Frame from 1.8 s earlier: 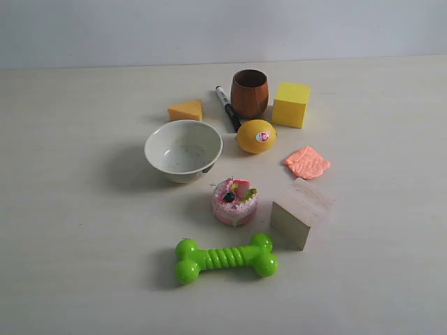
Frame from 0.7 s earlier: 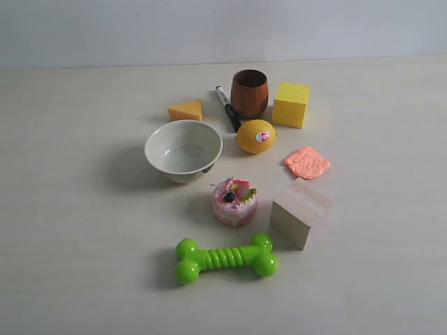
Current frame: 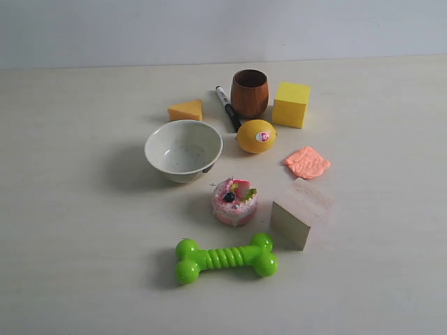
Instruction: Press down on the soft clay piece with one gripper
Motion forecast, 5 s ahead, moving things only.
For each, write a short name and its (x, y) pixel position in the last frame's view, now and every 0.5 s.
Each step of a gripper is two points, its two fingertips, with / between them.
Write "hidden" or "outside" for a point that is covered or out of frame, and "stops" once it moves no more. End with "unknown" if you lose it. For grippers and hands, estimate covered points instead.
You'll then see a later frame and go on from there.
robot's right gripper: outside outside outside (382, 3)/(383, 3) outside (327, 42)/(327, 42) (319, 115)/(320, 115) (320, 132)/(320, 132) (313, 153)/(313, 153) (309, 160)/(309, 160) (306, 156)/(307, 156)

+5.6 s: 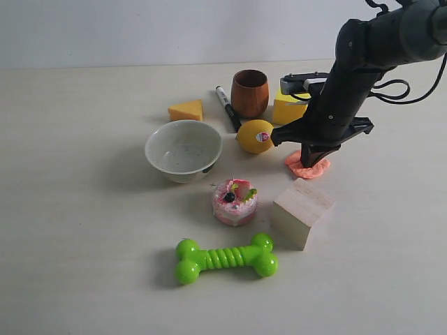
robot's right gripper: (304, 167)/(305, 167) (305, 175)/(305, 175) (305, 178)/(305, 178) (305, 178)/(305, 178) (305, 178)/(305, 178) (304, 179)/(305, 179) (304, 175)/(304, 175) (304, 165)/(304, 165) (304, 152)/(304, 152) (304, 160)/(304, 160) (313, 88)/(314, 88)

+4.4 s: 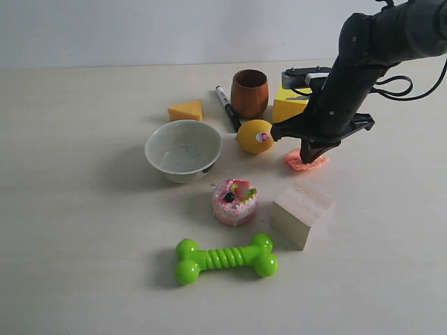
robot's right gripper: (304, 159)/(304, 159) (305, 117)/(305, 117) (359, 75)/(359, 75) (380, 51)/(380, 51) outside outside outside outside outside stops

